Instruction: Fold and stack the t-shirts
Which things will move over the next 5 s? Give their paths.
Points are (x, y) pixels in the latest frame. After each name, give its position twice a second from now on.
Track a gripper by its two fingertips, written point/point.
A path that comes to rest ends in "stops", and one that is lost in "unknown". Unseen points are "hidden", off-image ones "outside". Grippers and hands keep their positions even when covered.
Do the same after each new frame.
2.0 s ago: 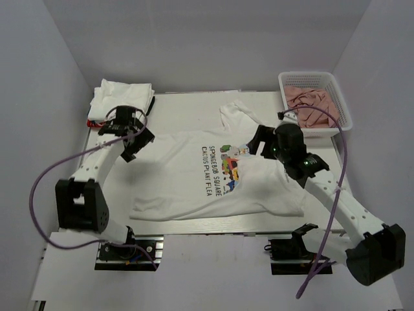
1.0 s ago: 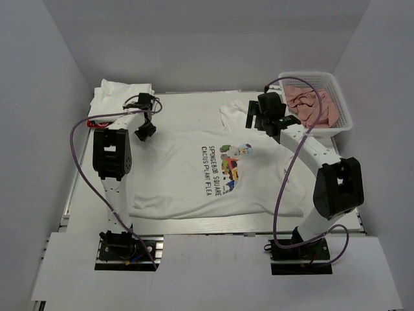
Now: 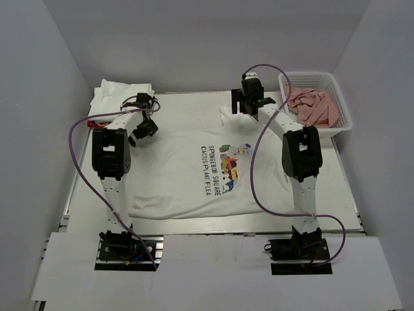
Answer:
white t-shirt with cartoon print: (219, 168) (219, 168) (219, 168) (219, 168) (219, 169) (218, 172) (218, 180) (217, 184) stops
robot's left gripper: (134, 146)/(149, 136) (130, 143)/(145, 133) (139, 140)/(139, 140) (140, 143)/(140, 143) (140, 143)/(140, 143) (138, 147)/(138, 147) (139, 162)/(139, 162) (137, 173)/(137, 173) (123, 179)/(139, 164) (145, 174)/(162, 163) (146, 187)/(164, 177)
robot's right gripper: (237, 108)/(255, 107) (238, 114)/(255, 113) (240, 109)/(258, 108) (232, 104)/(244, 101) (244, 103)/(244, 103) (260, 113)/(260, 113) (269, 139)/(269, 139) (271, 177)/(271, 177) (255, 178)/(275, 173) (249, 167)/(269, 166) (250, 179)/(270, 179)

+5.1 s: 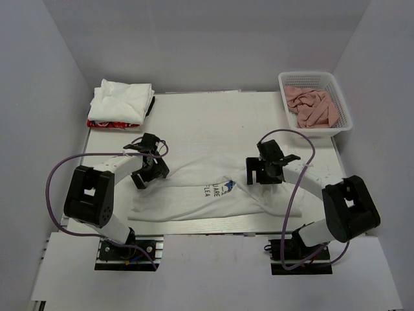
robot's right gripper: (248, 183)/(267, 182) (232, 201)/(248, 198) (259, 174)/(279, 178) (228, 189)/(244, 184) (246, 195)/(246, 195) (237, 200)/(237, 200) (231, 216)/(231, 216) (226, 199)/(245, 193) (262, 180)/(281, 187) (268, 181)/(271, 182) (283, 169)/(283, 169)

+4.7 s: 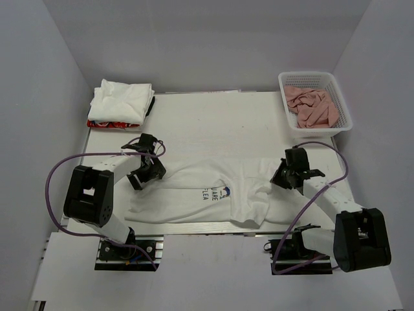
white t-shirt with cartoon print: (219, 192) (219, 191) (218, 189) (216, 187) (220, 167) (219, 161) stops
robot's left gripper: (142, 188)/(160, 178) (142, 188)/(160, 178) (141, 186)/(159, 176) (141, 186)/(159, 176) (144, 189)/(161, 178) (155, 209)/(176, 201) (176, 201)/(197, 201) (180, 211)/(201, 215) (219, 216)/(239, 222) (204, 209)/(226, 213) (173, 231)/(195, 231)
robot's right gripper: (273, 180)/(273, 180) (283, 171)/(285, 172) (269, 162)/(287, 168) (255, 185)/(272, 190) (248, 138)/(264, 144) (236, 118)/(251, 119) (241, 121)/(259, 120) (236, 131)/(252, 130) (216, 113)/(230, 113) (220, 109)/(237, 107) (242, 201)/(260, 202)

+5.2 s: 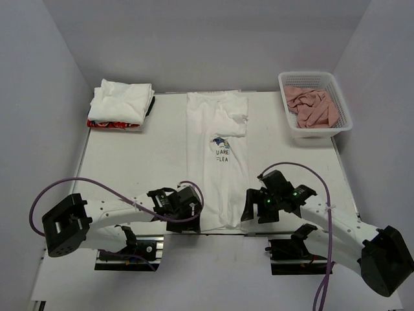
white t-shirt with cartoon print: (218, 162) (218, 162) (218, 161) (218, 145) (217, 139) (217, 135) stops
robot's left gripper: (182, 231)/(200, 232) (197, 234)/(198, 234) (200, 223)/(200, 223) (202, 177)/(202, 177) (197, 148)/(197, 148) (198, 142)/(198, 142) (181, 128)/(200, 125) (158, 171)/(178, 165) (155, 175)/(175, 167) (169, 177)/(189, 172) (185, 171)/(192, 169)
robot's right gripper: (241, 219)/(258, 221) (243, 229)/(246, 229) (241, 218)/(241, 218) (238, 178)/(238, 178) (237, 150)/(237, 150) (235, 142)/(237, 142) (223, 129)/(240, 131) (200, 150)/(215, 148) (195, 117)/(210, 117) (237, 142)/(254, 146) (235, 167)/(251, 170)

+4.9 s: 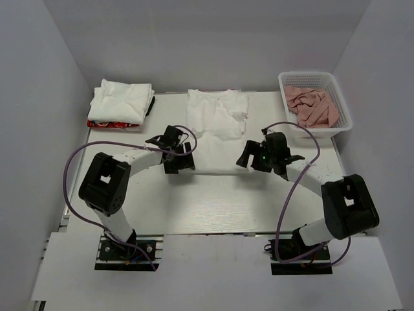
white t-shirt with cartoon print: (217, 133) (218, 133) (215, 140) (214, 147) (212, 143) (212, 139) (212, 135) (212, 134) (212, 132) (208, 131) (207, 130)
robot's left gripper: (179, 172)/(195, 168) (191, 170)/(191, 170) (188, 178)/(188, 178) (185, 164)/(185, 164) (183, 131)/(183, 131) (185, 116)/(185, 116) (177, 117)/(193, 109) (183, 115)/(199, 108) (189, 122)/(204, 116) (182, 119)/(197, 112) (170, 122)/(187, 115)
robot's right gripper: (237, 162)/(253, 166) (237, 168)/(246, 170) (244, 171)/(244, 171) (248, 164)/(248, 164) (243, 139)/(243, 139) (241, 123)/(241, 123) (233, 107)/(244, 114) (231, 114)/(244, 118) (221, 115)/(232, 120) (220, 109)/(232, 112) (218, 118)/(231, 119)

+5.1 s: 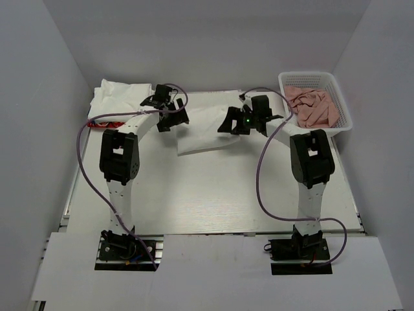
white t-shirt with cartoon print: (207, 130) (207, 130) (205, 129) (182, 125) (157, 107) (145, 98) (135, 93) (125, 94) (123, 101) stops
robot's left gripper: (170, 129)/(187, 123) (173, 135)/(189, 130) (186, 130)/(186, 130) (160, 112)/(160, 112) (142, 89)/(142, 89) (131, 80)/(131, 80) (118, 74)/(118, 74) (104, 81)/(104, 81) (95, 94)/(95, 94) (75, 93)/(94, 89) (80, 93)/(100, 87)
robot's right gripper: (219, 130)/(231, 131) (219, 135)/(230, 137) (224, 130)/(236, 130) (240, 143)/(256, 143) (253, 140)/(271, 142) (255, 138)/(274, 140) (255, 138)/(274, 140) (253, 139)/(271, 140) (250, 135)/(268, 136) stops

